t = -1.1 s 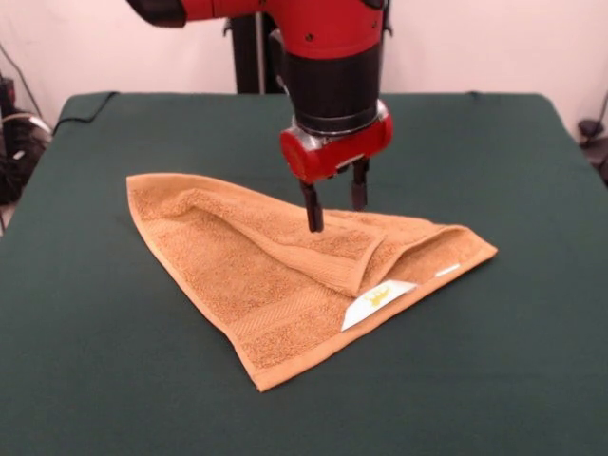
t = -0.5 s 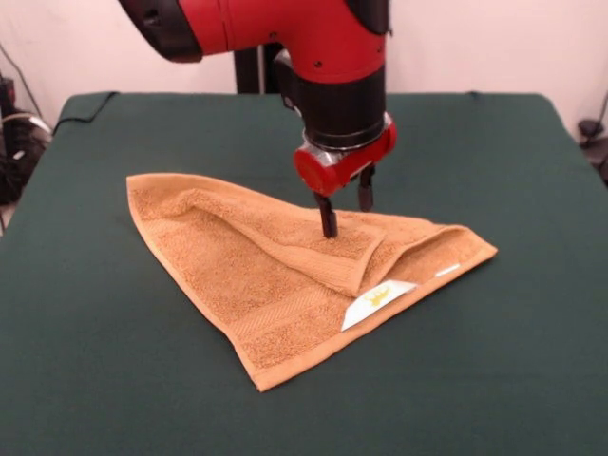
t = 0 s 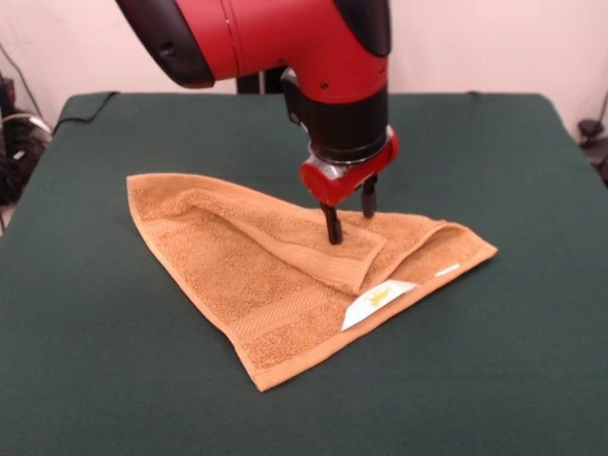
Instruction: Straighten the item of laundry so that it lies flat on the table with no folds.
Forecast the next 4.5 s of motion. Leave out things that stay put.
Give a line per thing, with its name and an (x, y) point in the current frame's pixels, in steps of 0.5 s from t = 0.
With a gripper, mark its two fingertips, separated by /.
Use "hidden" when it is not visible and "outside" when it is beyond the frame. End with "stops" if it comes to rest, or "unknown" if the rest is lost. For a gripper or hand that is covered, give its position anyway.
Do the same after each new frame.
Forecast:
orange towel: (294, 268) (294, 268) (294, 268) (294, 268) (294, 268) (294, 268) (294, 268) (293, 267) (291, 261) (290, 255)
gripper: (368, 215)/(344, 234) (365, 223)/(341, 242) (364, 223)/(341, 242) (364, 223)/(340, 242) (363, 223)/(340, 242) (359, 227)/(341, 241) (344, 237)/(344, 237) (342, 234)/(342, 234) (332, 202)/(332, 202) (317, 169)/(317, 169)

